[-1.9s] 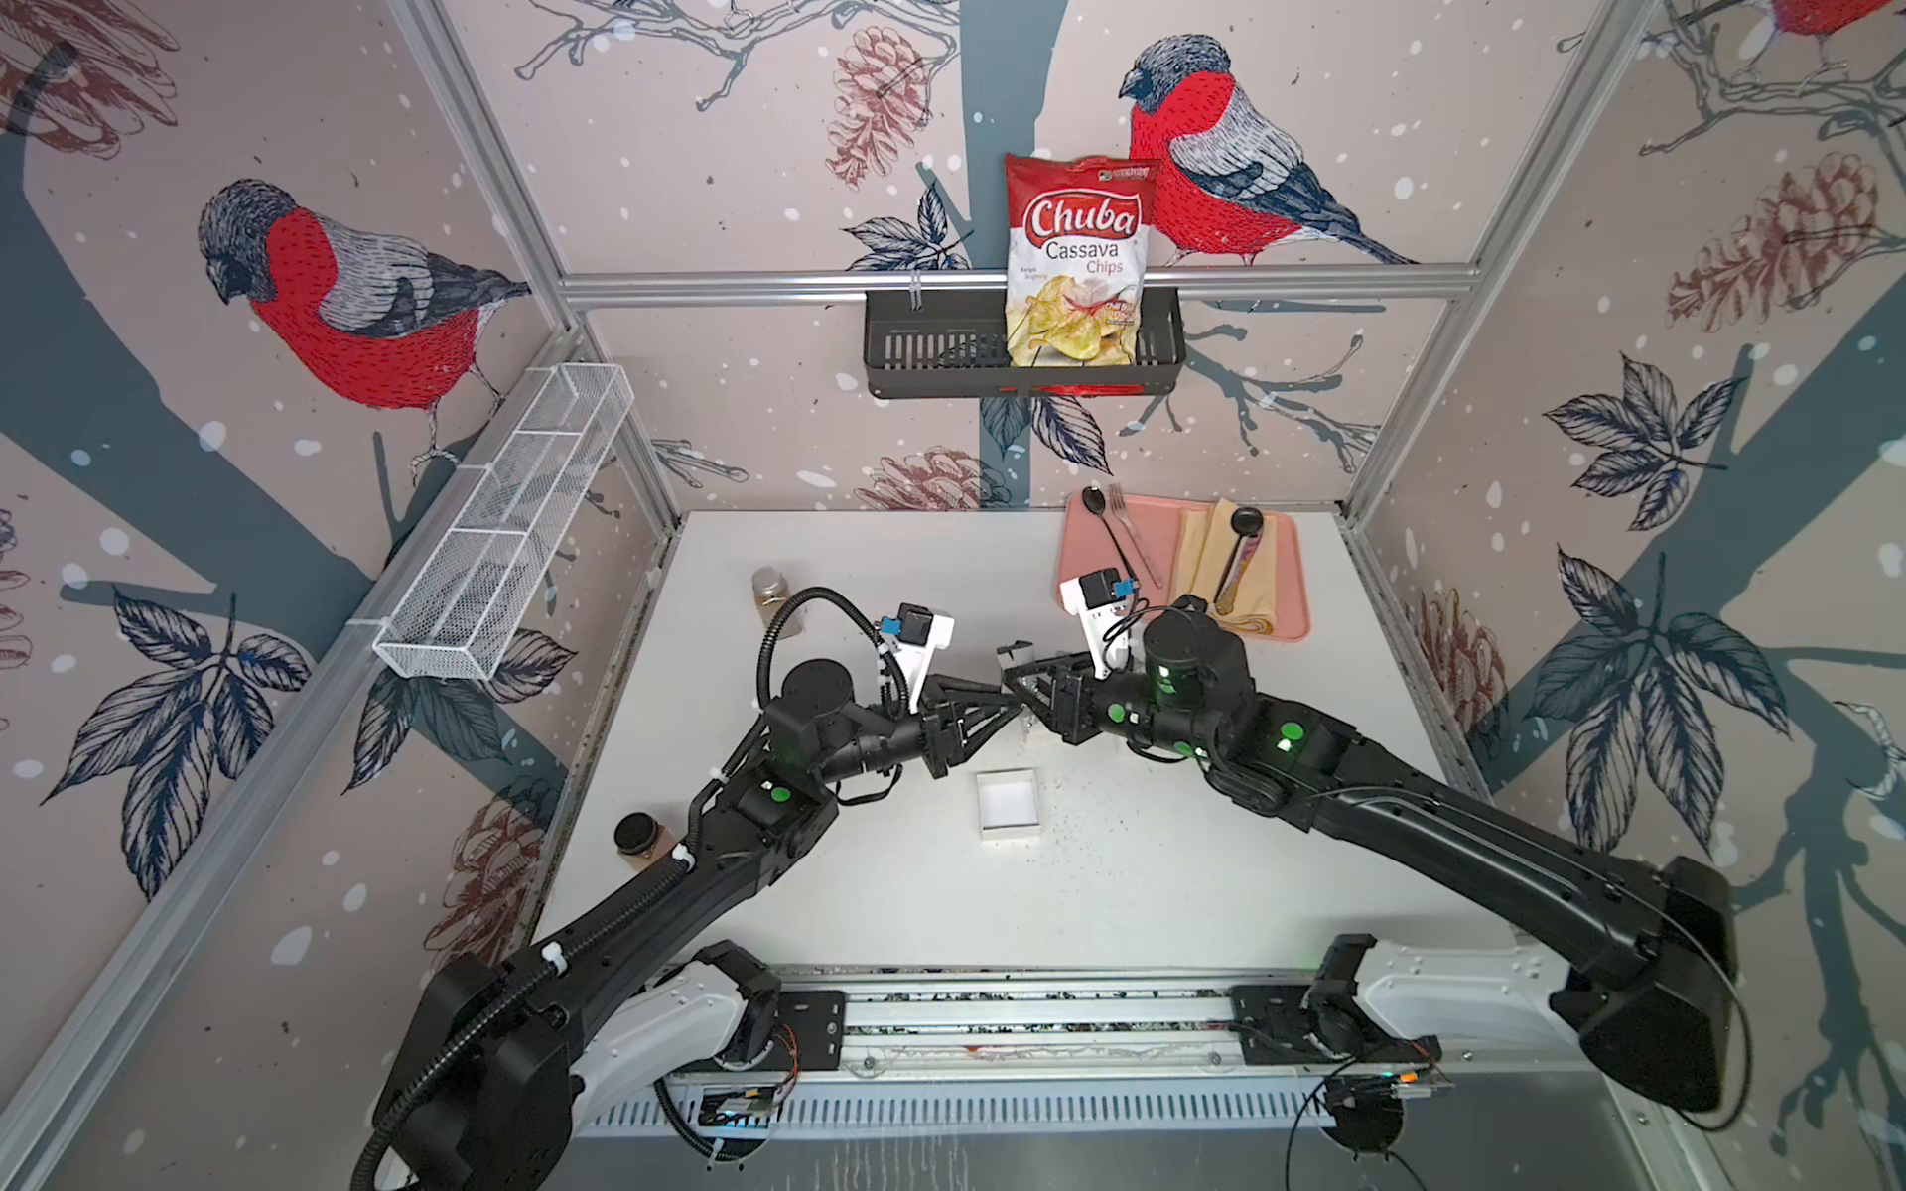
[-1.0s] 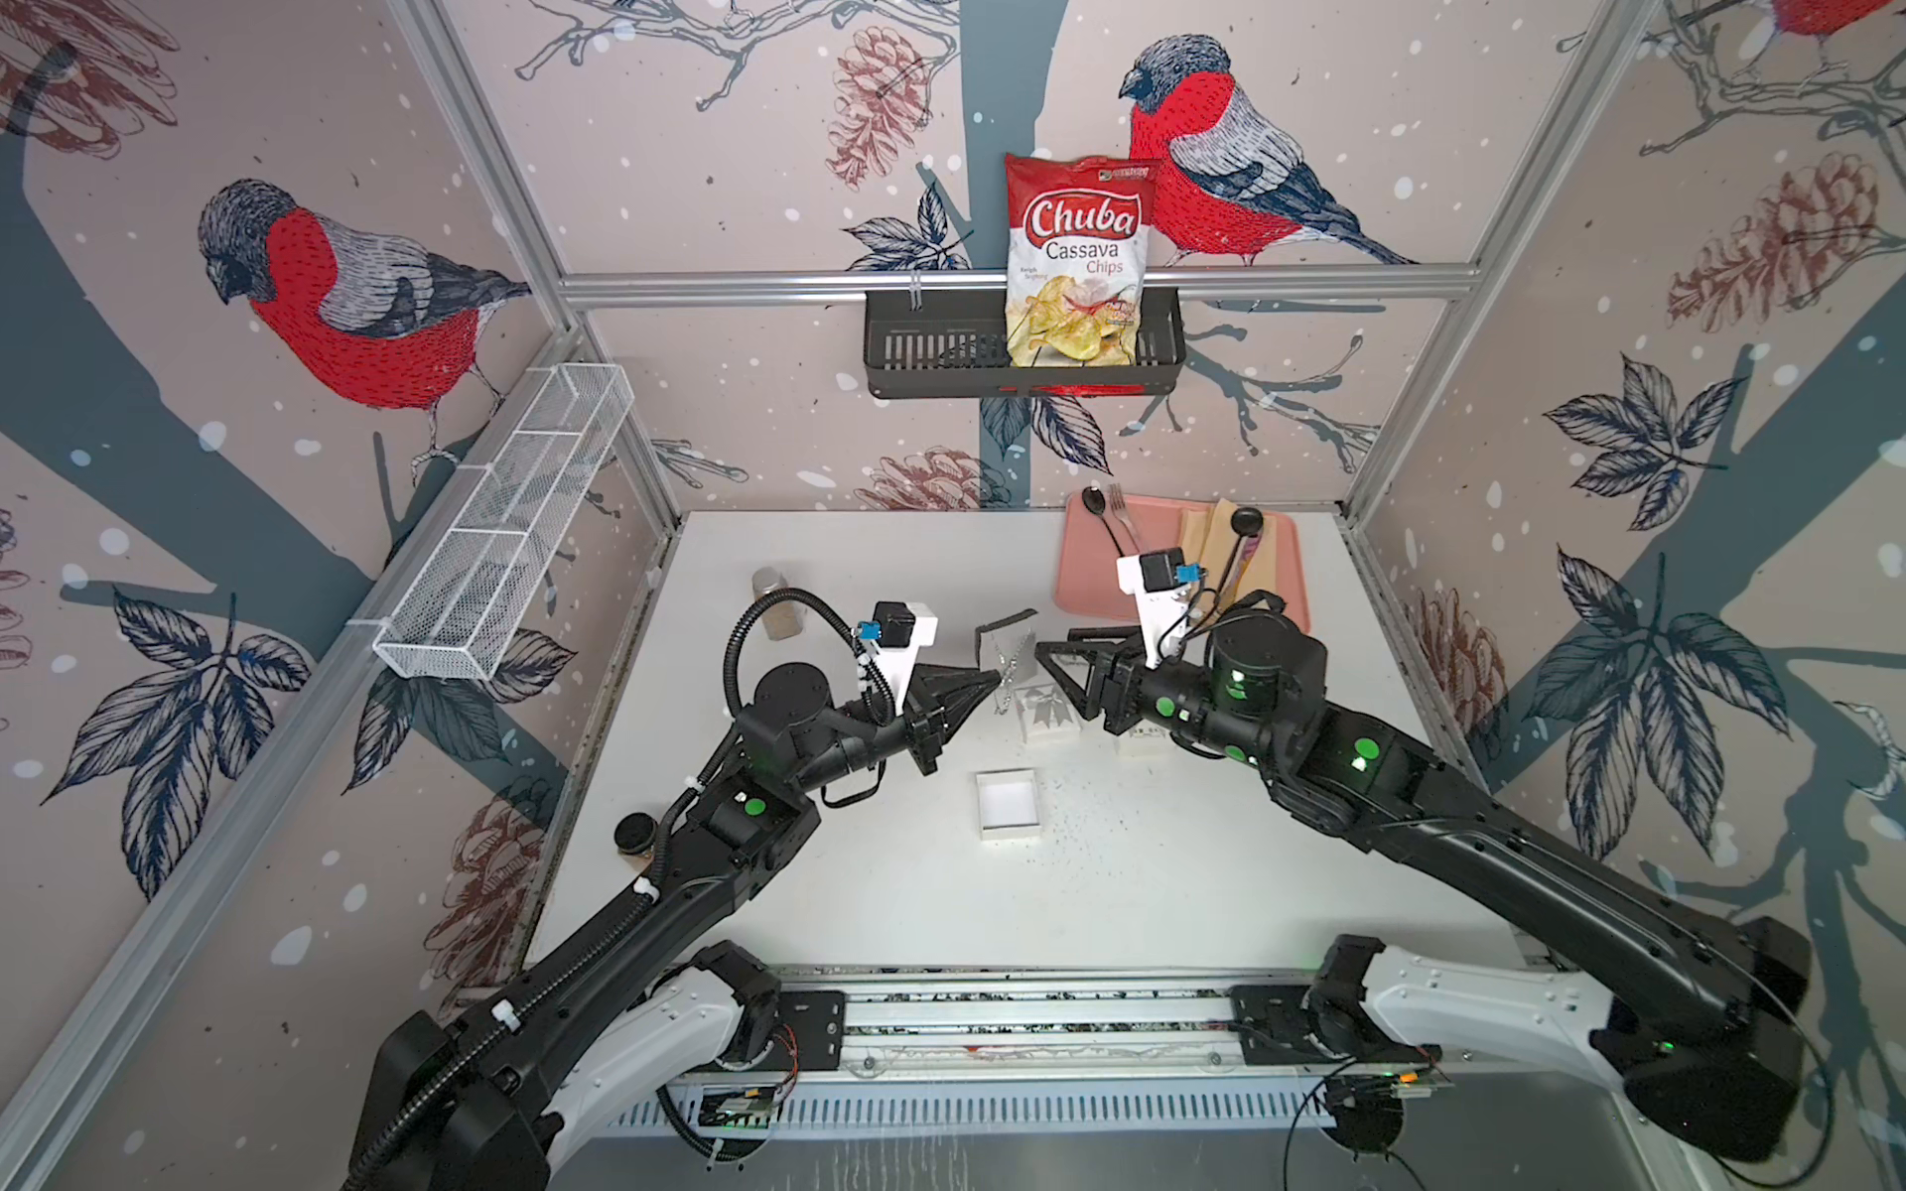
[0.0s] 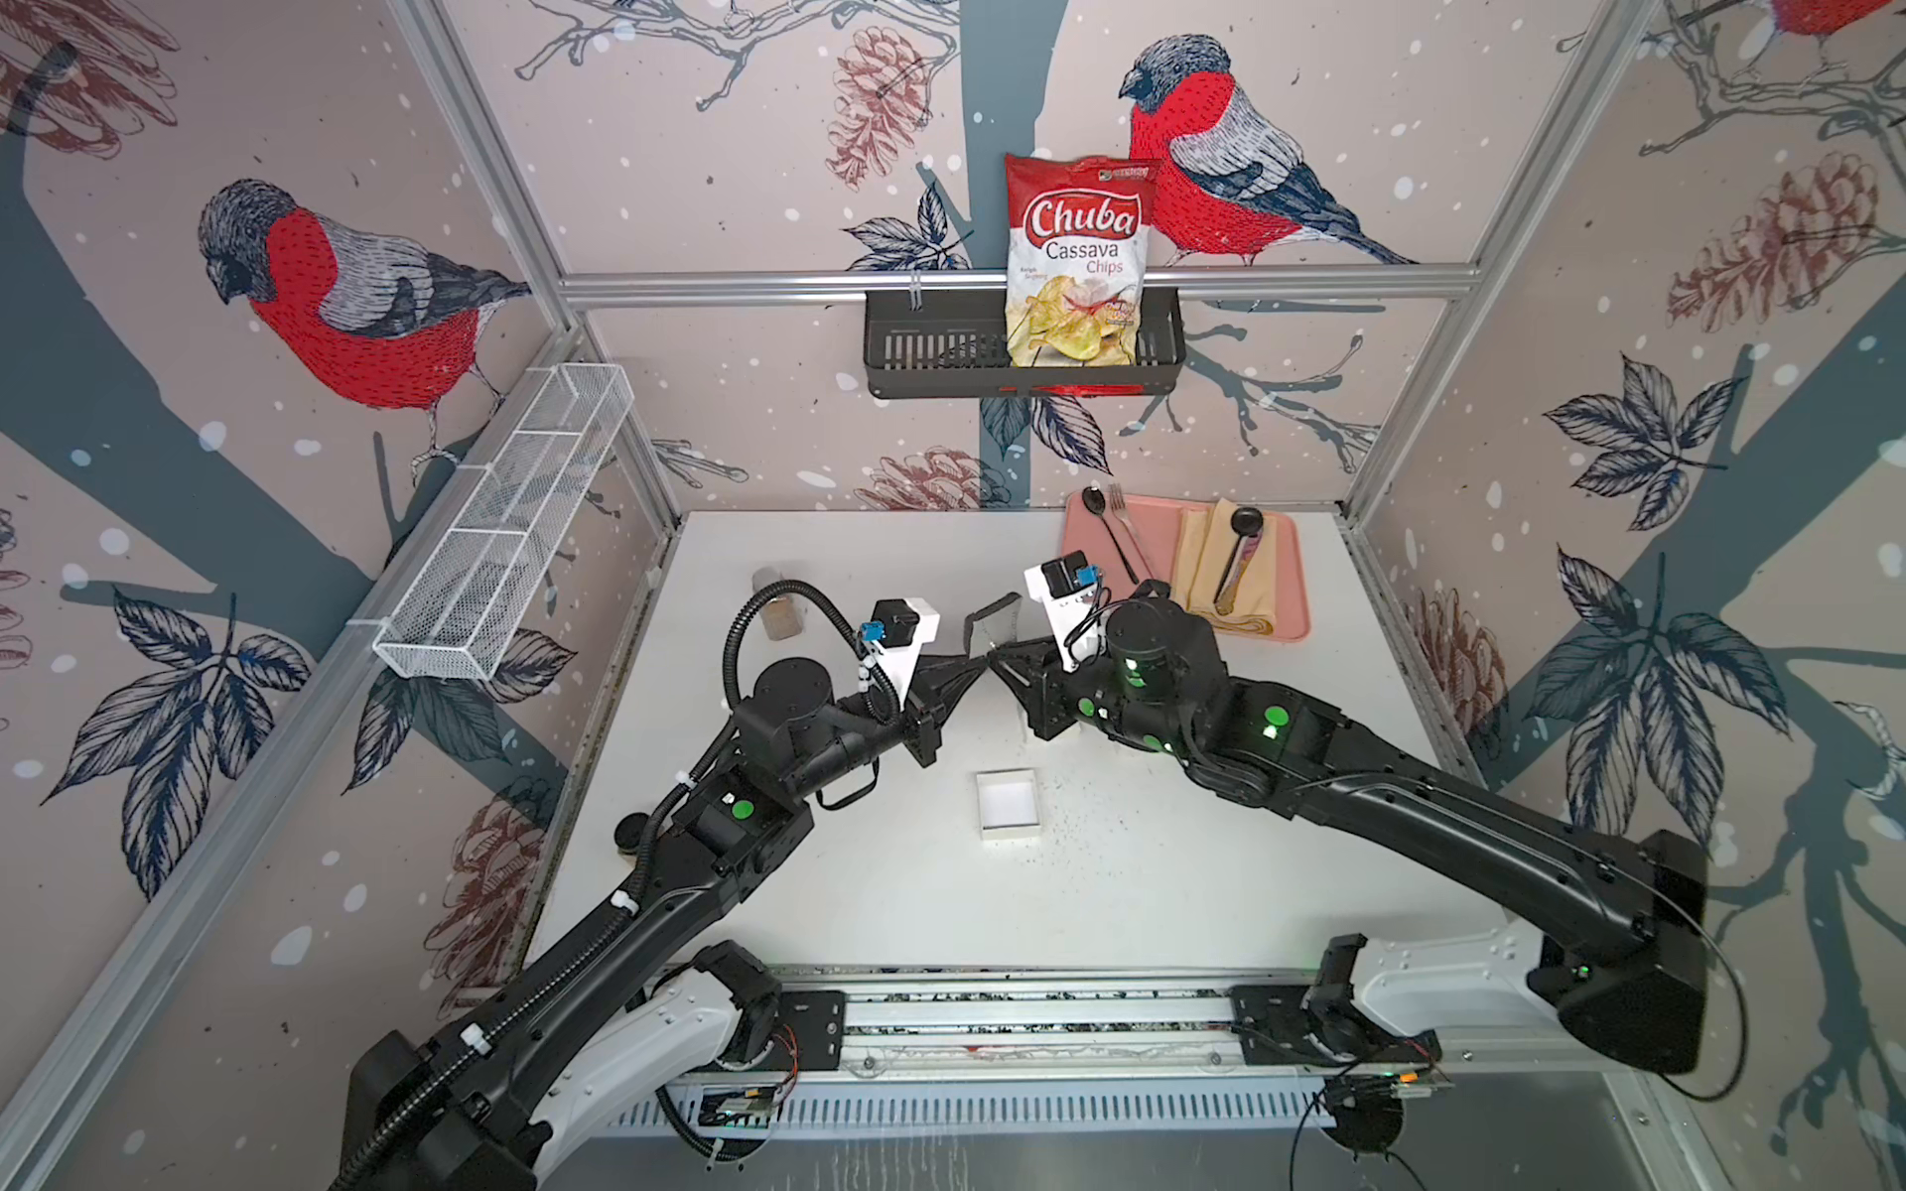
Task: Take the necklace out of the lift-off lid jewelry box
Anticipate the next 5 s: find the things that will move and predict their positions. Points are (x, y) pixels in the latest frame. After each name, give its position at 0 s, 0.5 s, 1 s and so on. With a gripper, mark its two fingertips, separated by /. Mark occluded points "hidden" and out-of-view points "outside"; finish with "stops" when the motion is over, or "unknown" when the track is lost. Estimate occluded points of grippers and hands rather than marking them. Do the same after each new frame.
gray foam insert: (995, 625) (995, 623) (992, 620) (992, 617) (989, 616) (987, 648) (988, 684) (960, 698) (885, 687) (766, 674) (789, 679)
thin silver necklace: (1001, 637) (1003, 637) (1001, 637) (1001, 635) (1001, 634) (1002, 634) (1002, 633) (991, 633) (962, 649) (860, 775) (842, 746)
robot's left gripper: (983, 661)/(985, 662) (984, 659)/(985, 661) (979, 658)/(981, 660) (980, 650)/(981, 652) (978, 651)/(979, 653) (970, 671)/(972, 673) (969, 711)/(971, 713) (971, 743)/(972, 745) (879, 716)/(881, 718) (764, 709)/(767, 710) (797, 712)/(799, 713)
robot's right gripper: (989, 658)/(999, 652) (1008, 647)/(1009, 646) (1020, 695)/(1059, 671) (978, 681)/(1014, 654) (1004, 651)/(1006, 650) (1027, 637)/(1028, 636) (1018, 579)/(1019, 578) (1021, 554)/(1023, 553) (966, 603)/(967, 602) (823, 754)/(824, 753) (859, 692)/(861, 692)

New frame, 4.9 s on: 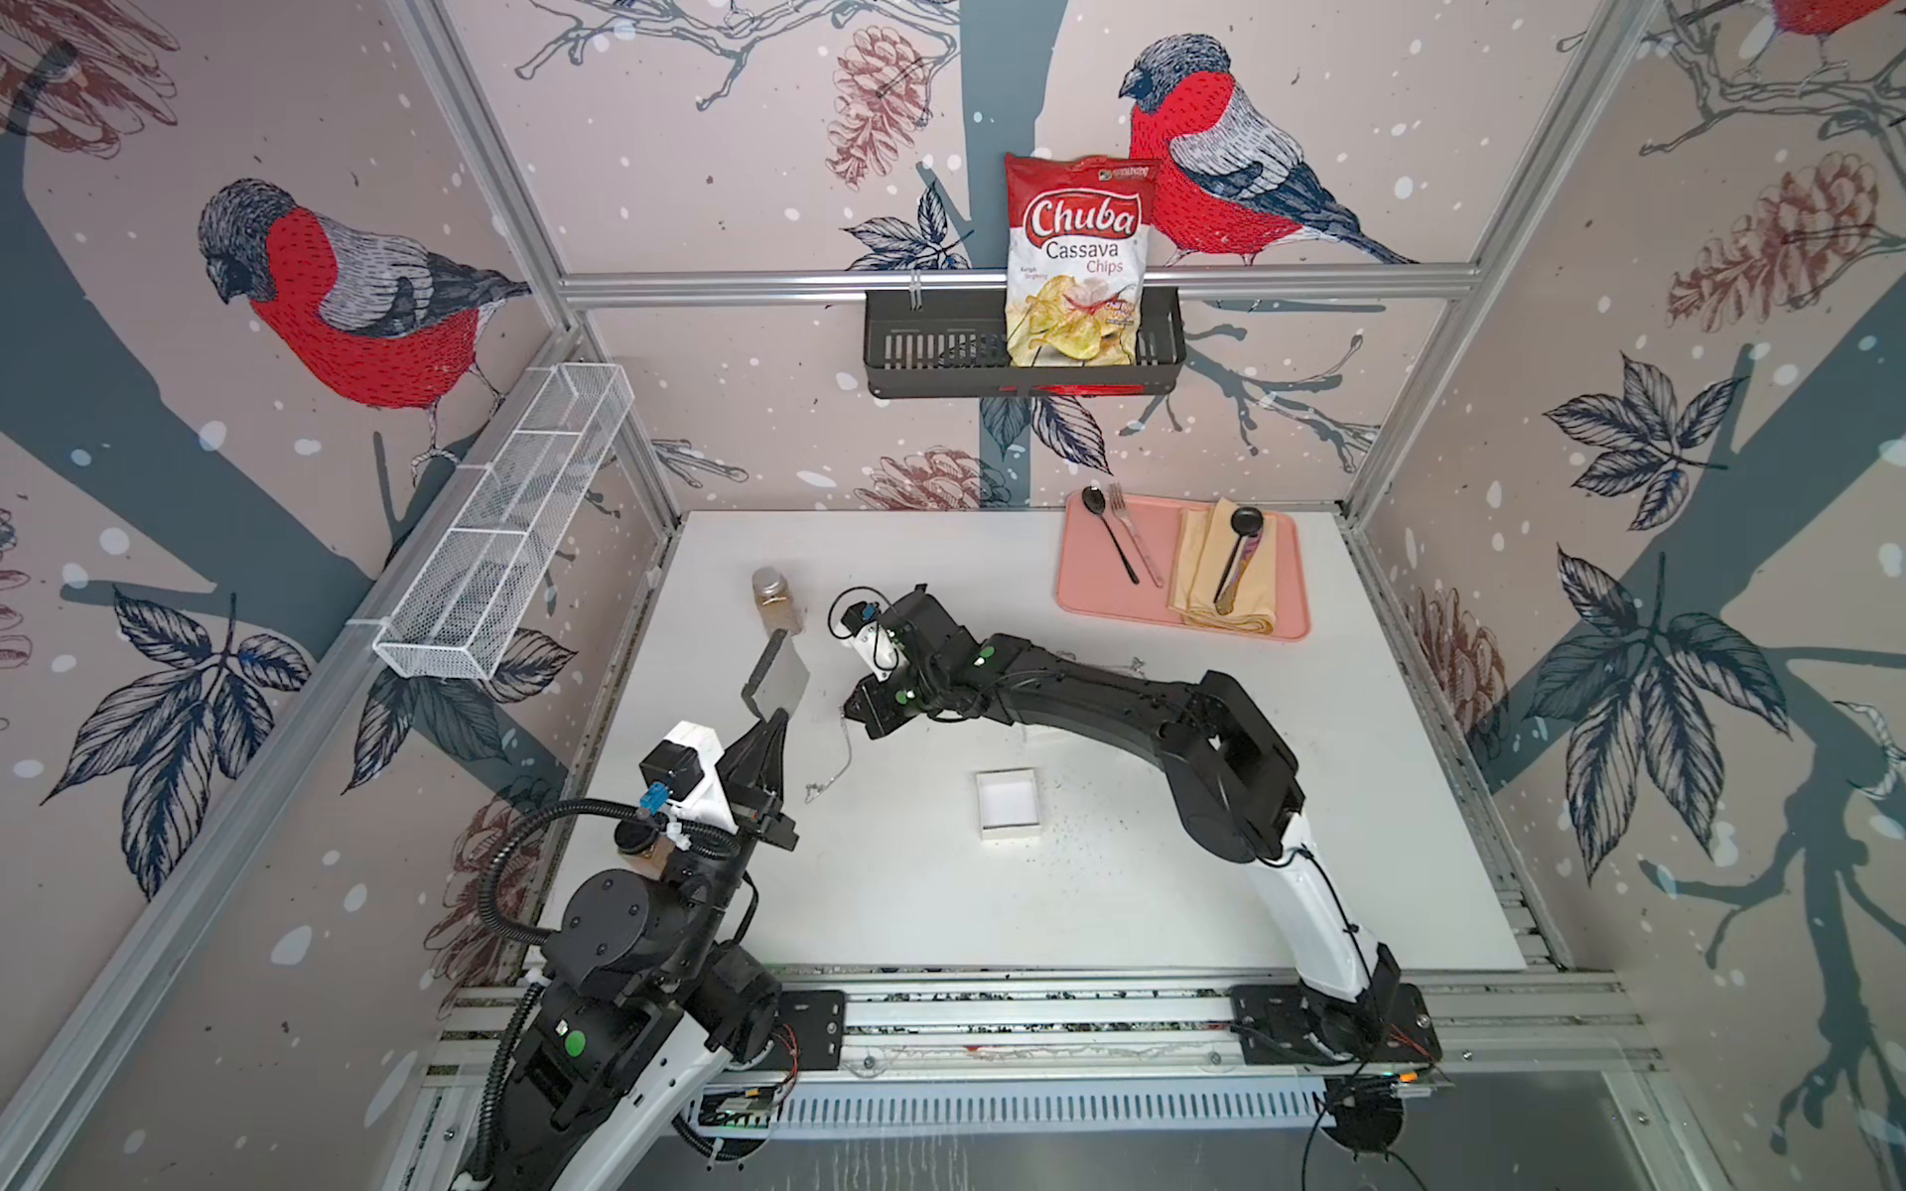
gray foam insert: (774, 676) (828, 688) (889, 665) (954, 664) (967, 664) (971, 664) (960, 656) (959, 655) (1004, 664) (1007, 792) (1007, 798)
thin silver necklace: (834, 759) (864, 712) hidden hidden hidden hidden hidden hidden hidden (870, 703) (870, 703)
robot's left gripper: (782, 710)/(785, 711) (831, 719)/(833, 720) (885, 693)/(887, 694) (950, 693)/(951, 694) (961, 692)/(963, 693) (963, 693)/(964, 693) (950, 684)/(952, 685) (954, 687)/(956, 688) (940, 699)/(961, 707) (922, 767)/(942, 769) (932, 776)/(951, 777)
robot's right gripper: (843, 712)/(844, 712) (891, 661)/(911, 655) (960, 625)/(995, 616) (965, 675)/(1006, 661) (945, 672)/(984, 662) (940, 671)/(971, 663) (951, 672)/(991, 664) (941, 667)/(966, 662) (980, 672)/(1003, 672) (992, 777)/(1019, 779) (991, 795)/(1017, 796)

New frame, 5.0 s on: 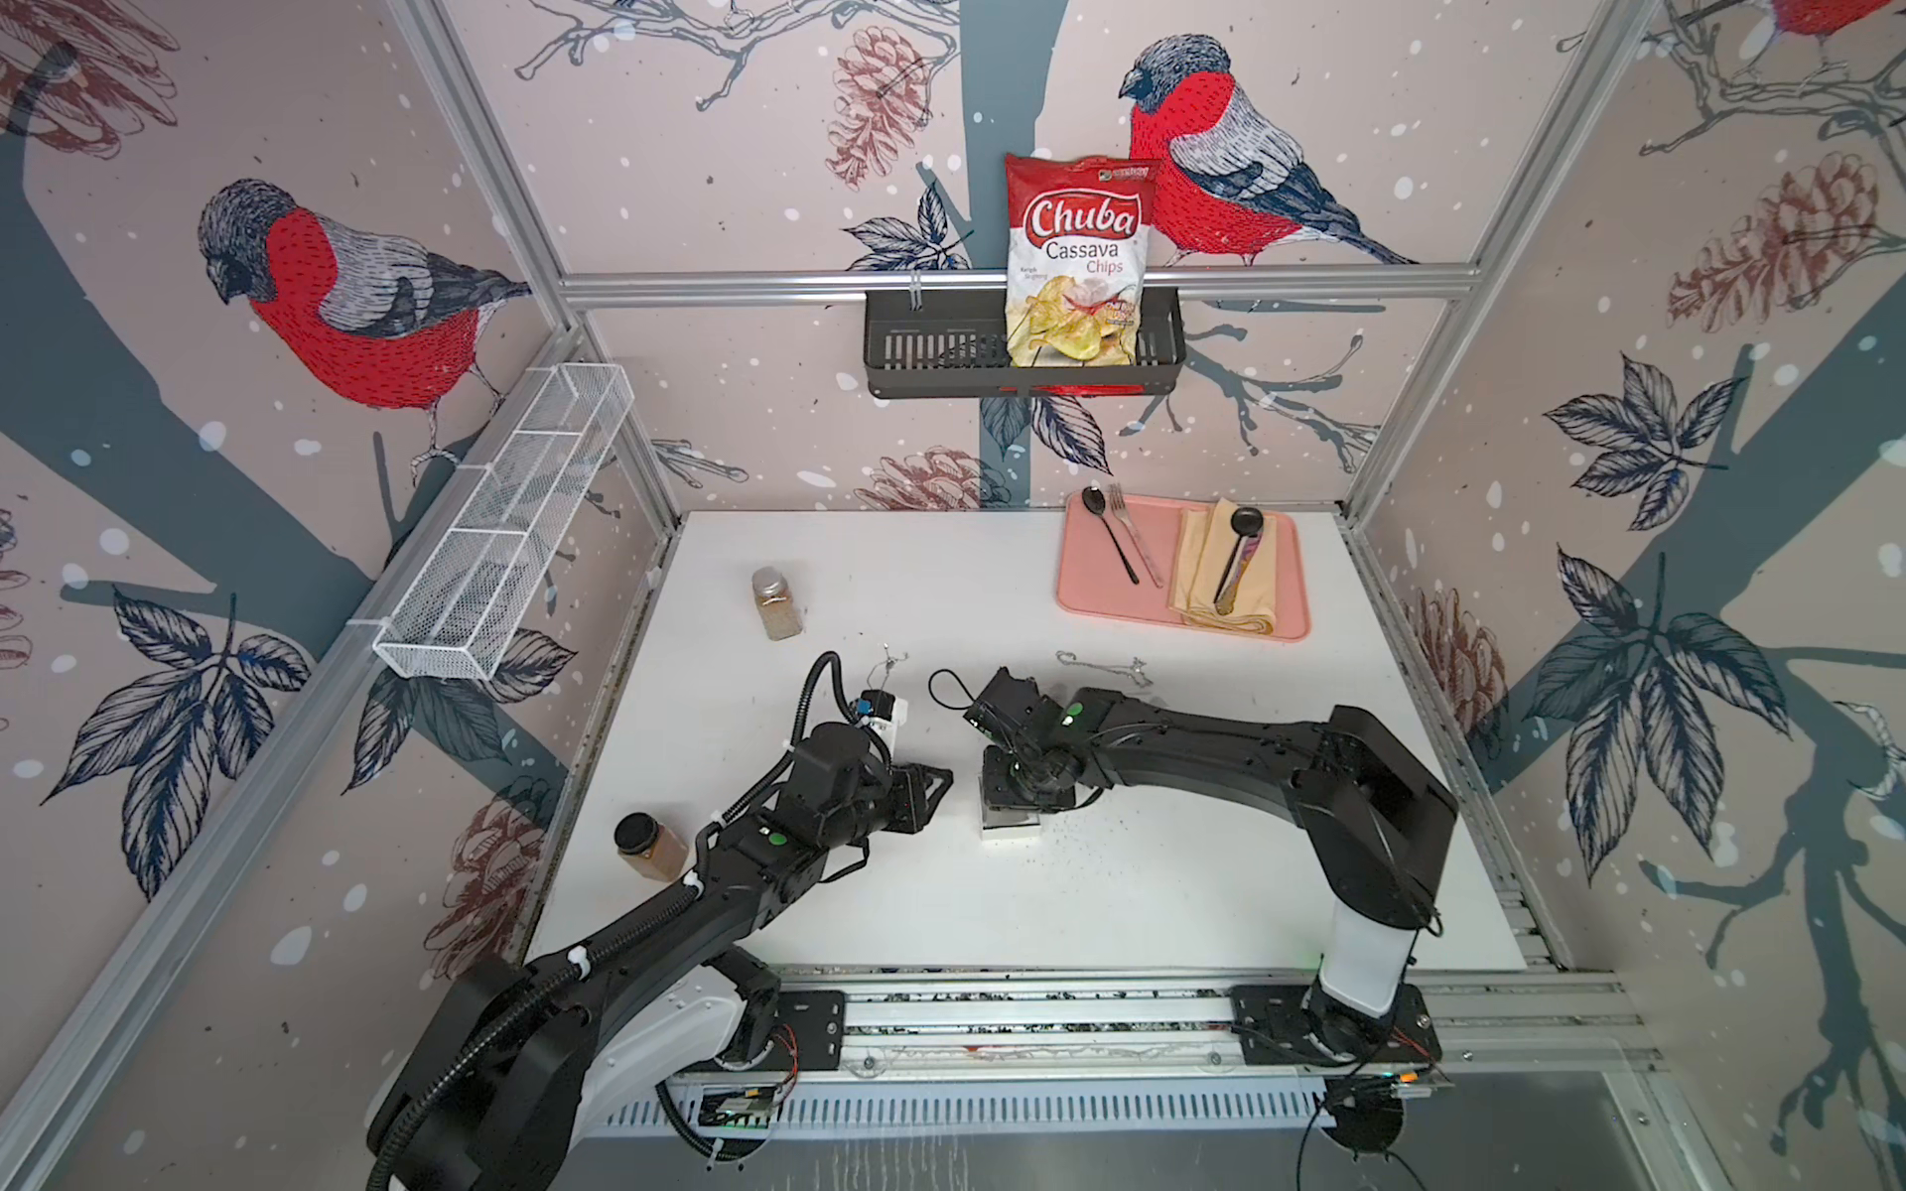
robot's left gripper: (932, 776)/(951, 777) (934, 782)/(952, 783) (933, 782)/(952, 783) (933, 781)/(951, 782) (934, 781)/(953, 781) (937, 791)/(953, 791) (937, 800)/(953, 799) (953, 811)/(967, 812) (976, 833)/(988, 835) (986, 814)/(999, 816) (957, 801)/(973, 802)
robot's right gripper: (991, 795)/(1017, 796) (991, 802)/(1018, 802) (982, 800)/(1024, 797) (982, 799)/(1032, 795) (979, 787)/(1031, 782) (995, 774)/(1013, 773) (1003, 785)/(1018, 783) (998, 727)/(1051, 724) (1027, 701)/(1085, 697) (1016, 706)/(1072, 699) (1019, 712)/(1063, 705)

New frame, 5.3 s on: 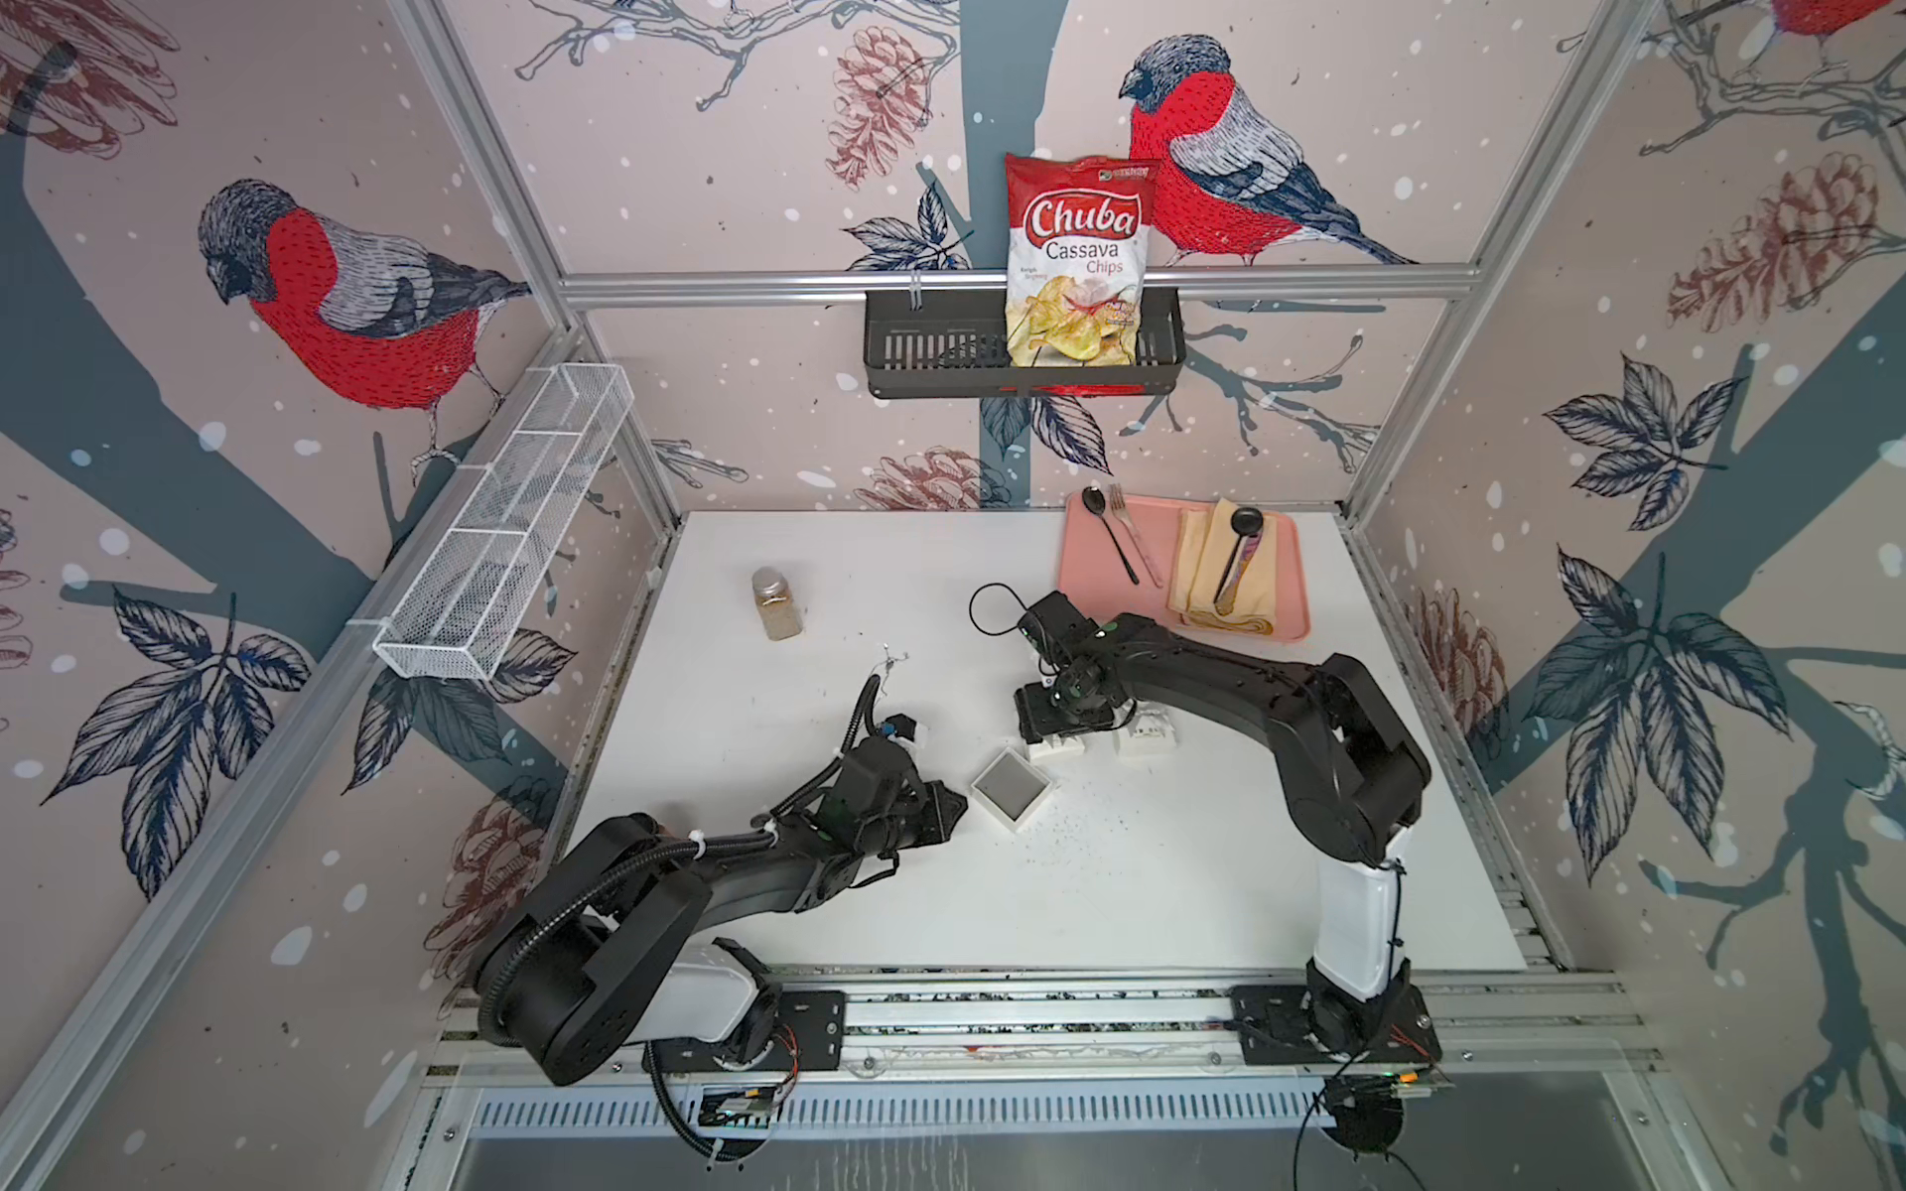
white box lid with silver bow: (1051, 727) (1077, 742) (1067, 749) (1034, 774) stops
robot's right gripper: (1024, 732)/(1068, 723) (1044, 754)/(1089, 745) (1037, 749)/(1084, 739) (1000, 769)/(1048, 761) (1000, 771)/(1049, 764) (998, 767)/(1046, 761) (994, 769)/(1041, 762) stops

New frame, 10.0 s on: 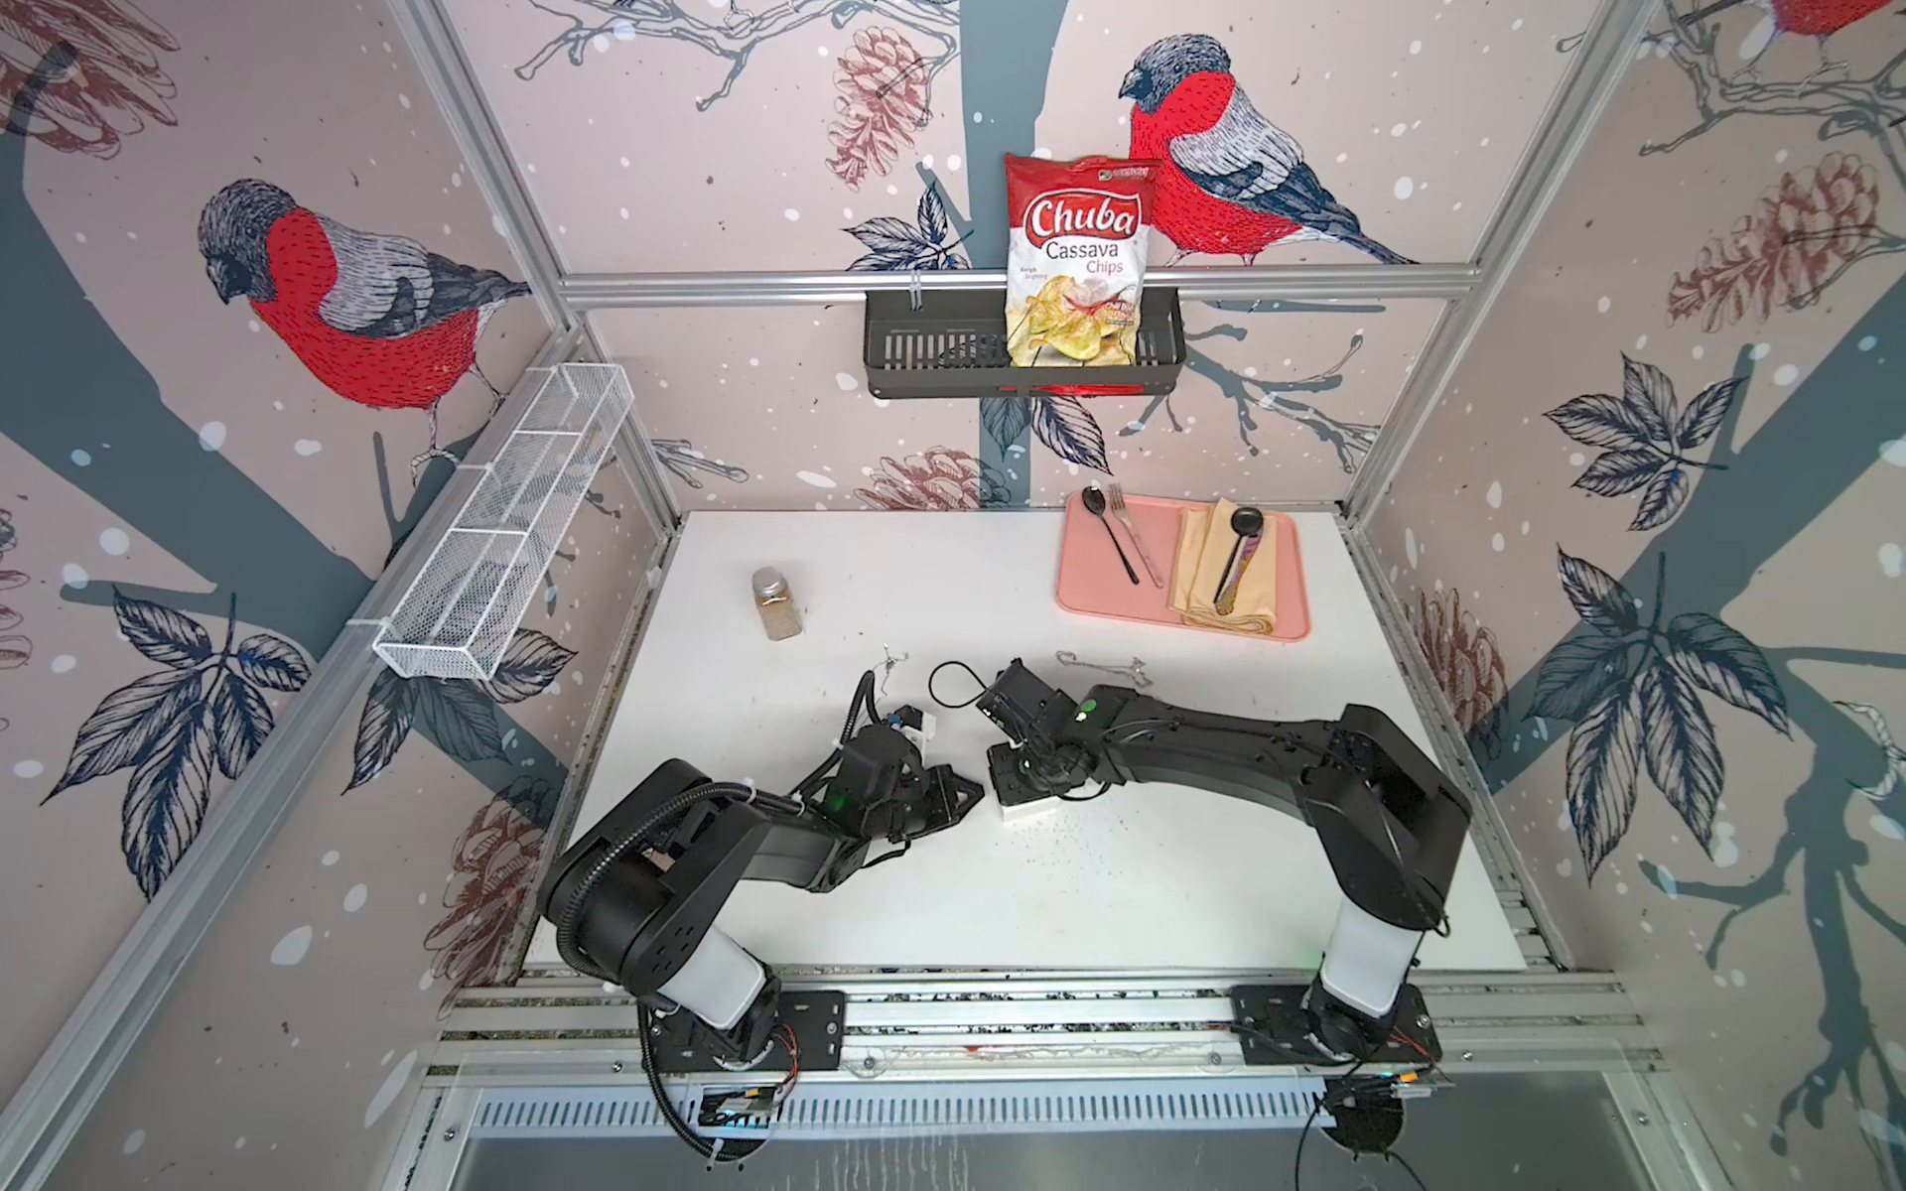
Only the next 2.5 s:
robot's left gripper: (979, 793)/(983, 791) (982, 765)/(986, 763) (844, 621)/(912, 621) (712, 686)/(791, 676) (733, 690)/(804, 681) (735, 671)/(806, 663)
robot's right gripper: (997, 787)/(1020, 781) (998, 773)/(1022, 767) (1129, 643)/(1211, 647) (1320, 662)/(1399, 699) (1298, 667)/(1371, 698) (1287, 659)/(1361, 686)

